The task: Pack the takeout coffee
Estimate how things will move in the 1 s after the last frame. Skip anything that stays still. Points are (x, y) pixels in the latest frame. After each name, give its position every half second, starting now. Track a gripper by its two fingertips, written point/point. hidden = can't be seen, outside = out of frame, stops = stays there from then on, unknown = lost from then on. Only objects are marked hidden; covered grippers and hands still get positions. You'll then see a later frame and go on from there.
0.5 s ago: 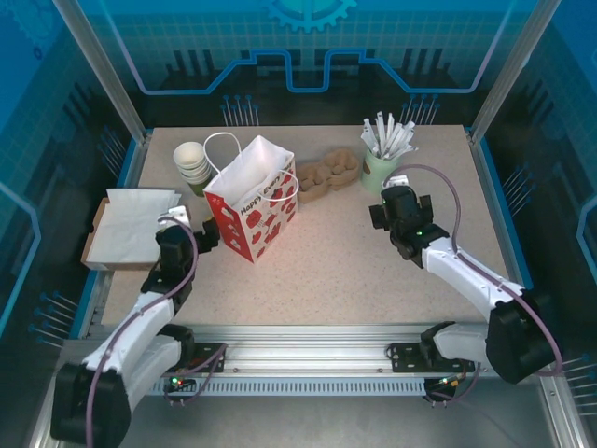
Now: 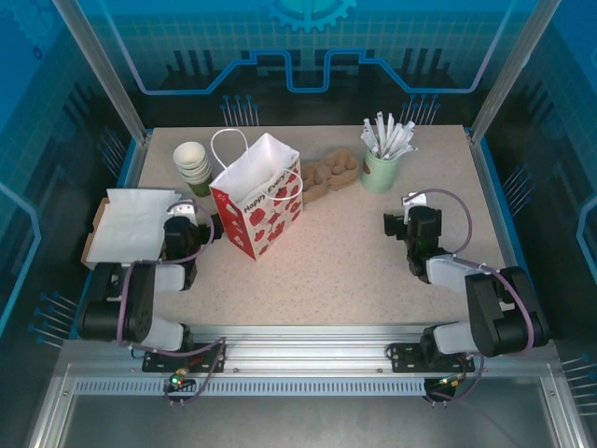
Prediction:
robot's left gripper: (183, 219)/(214, 214) (189, 212)/(219, 209) (194, 207)/(224, 207)

